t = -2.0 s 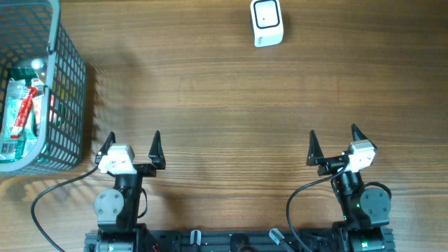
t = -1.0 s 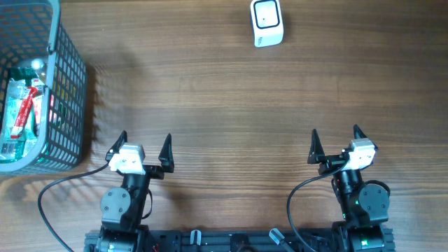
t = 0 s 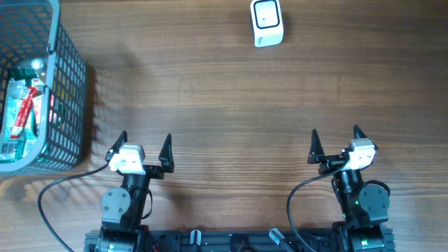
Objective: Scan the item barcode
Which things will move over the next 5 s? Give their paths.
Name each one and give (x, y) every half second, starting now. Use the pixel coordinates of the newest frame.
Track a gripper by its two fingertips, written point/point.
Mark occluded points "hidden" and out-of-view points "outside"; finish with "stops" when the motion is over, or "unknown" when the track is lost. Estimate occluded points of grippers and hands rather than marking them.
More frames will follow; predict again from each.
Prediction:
yellow bottle with silver cap: (50, 77) (50, 77) (50, 77) (50, 77) (50, 77) hidden (50, 77) (50, 77) (50, 77) (50, 77) (83, 80)
robot's left gripper: (127, 132)/(163, 134) (127, 132)/(163, 134) (127, 132)/(163, 134) (127, 132)/(163, 134) (125, 123)/(163, 129) (80, 41)/(134, 44) outside outside/(13, 44) (17, 76)/(48, 65) (41, 80)/(58, 74) (7, 37)/(15, 36)

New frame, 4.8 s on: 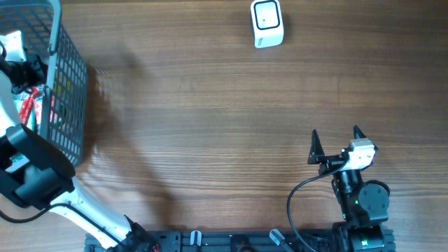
yellow bottle with silver cap: (50, 77) (131, 84) (211, 91) (250, 97) (260, 102) (270, 108) (274, 110) stops
robot's left gripper: (46, 74)/(52, 72) outside (203, 69)/(210, 70) (272, 94)/(278, 95) (265, 104)/(294, 109) (40, 1)/outside outside/(28, 86) (36, 123)/(67, 104) (47, 117)/(60, 108) outside/(9, 16) (159, 80)/(175, 78)

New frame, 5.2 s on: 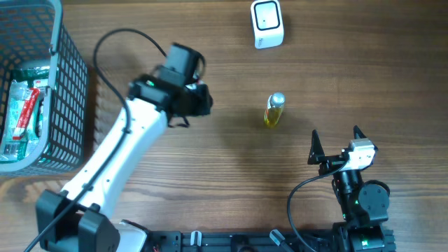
green and white pouch with red stick packet: (27, 114) (27, 114) (27, 114) (27, 114) (27, 114) (27, 114) (27, 114) (27, 114) (56, 102) (105, 83) (148, 75)
robot's left gripper: (189, 101)/(205, 100) (209, 129)/(224, 128) (200, 133)/(232, 131) (93, 4)/(143, 3) outside (13, 111)/(50, 105) (12, 116)/(47, 108) (33, 119)/(45, 118) (20, 100)/(21, 100) (2, 15)/(4, 15) (159, 83)/(159, 83)

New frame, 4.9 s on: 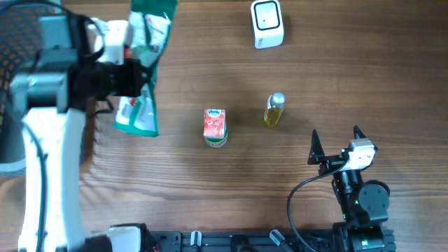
green and white pouch with red stick packet: (143, 67) (165, 107) (161, 120) stops
robot's left gripper: (144, 72)/(144, 72) (166, 110)/(167, 110) (150, 115)/(176, 115) (200, 105)/(221, 107) (207, 121)/(223, 123) (205, 125)/(214, 126) (197, 123)/(218, 124) (198, 128)/(209, 127) (204, 129)/(204, 129) (163, 118)/(163, 118) (205, 133)/(205, 133)

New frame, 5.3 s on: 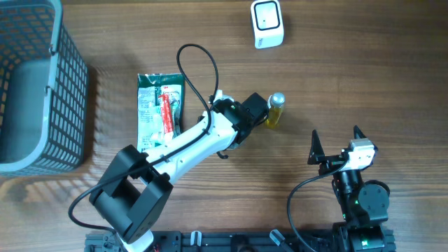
yellow bottle with silver cap: (274, 110) (274, 110) (274, 110) (274, 110) (274, 110) (274, 110) (274, 110) (274, 110) (274, 110) (282, 103) (267, 122)
robot's left gripper: (206, 131)/(206, 131) (186, 121)/(186, 121) (182, 129)/(190, 130) (178, 117)/(190, 116) (119, 95)/(149, 76) stops
robot's right gripper: (315, 131)/(352, 127) (315, 131)/(352, 127) (315, 131)/(352, 127) (315, 131)/(352, 127) (315, 131)/(352, 127) (331, 128)/(369, 128) (282, 91)/(316, 97) (265, 101)/(293, 104) (263, 101)/(284, 102) (284, 100)/(295, 102) (276, 112)/(279, 113)

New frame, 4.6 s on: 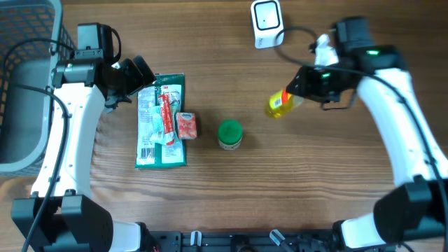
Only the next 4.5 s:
yellow bottle with silver cap: (284, 101) (263, 127) (260, 146) (266, 85) (272, 24) (277, 3) (283, 3) (366, 42) (397, 78) (391, 88)
robot's right gripper: (288, 91)/(297, 94) (277, 115)/(279, 115) (274, 134)/(276, 132) (303, 86)/(315, 86) (259, 0)/outside (260, 5)/outside (265, 4)/outside (392, 12)/(407, 12) (391, 77)/(403, 81) (391, 67)/(422, 78)

